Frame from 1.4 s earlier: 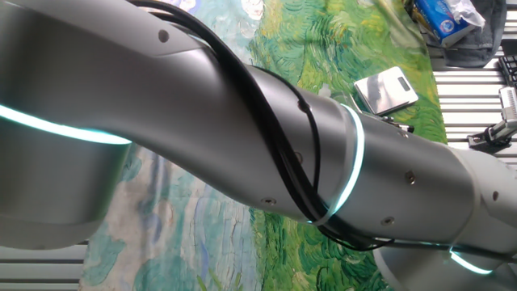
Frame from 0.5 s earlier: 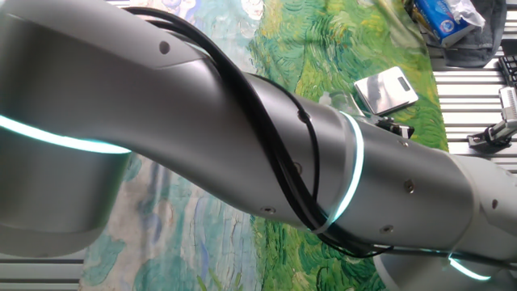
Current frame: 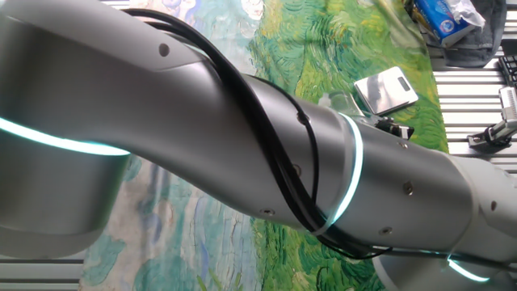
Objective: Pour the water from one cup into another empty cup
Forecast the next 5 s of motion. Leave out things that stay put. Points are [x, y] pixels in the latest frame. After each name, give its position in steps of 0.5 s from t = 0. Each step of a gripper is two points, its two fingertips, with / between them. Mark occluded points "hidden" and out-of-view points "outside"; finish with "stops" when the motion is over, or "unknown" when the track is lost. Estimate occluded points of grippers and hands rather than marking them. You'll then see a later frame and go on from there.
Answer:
clear cup with handle, holding water: [338, 116] hidden hidden hidden [347, 121] [337, 107] [332, 99] [328, 98] [324, 99] [325, 109] [328, 113]
gripper: [373, 119]/[370, 125] [373, 119]/[370, 125] [373, 119]/[371, 125] [373, 119]/[371, 126] [371, 115]/[370, 122] [364, 105]/[363, 112] [358, 99]/[357, 106] [353, 96]/[352, 103] [352, 101]/[351, 107] [353, 110]/[353, 116] [354, 113]/[355, 119]

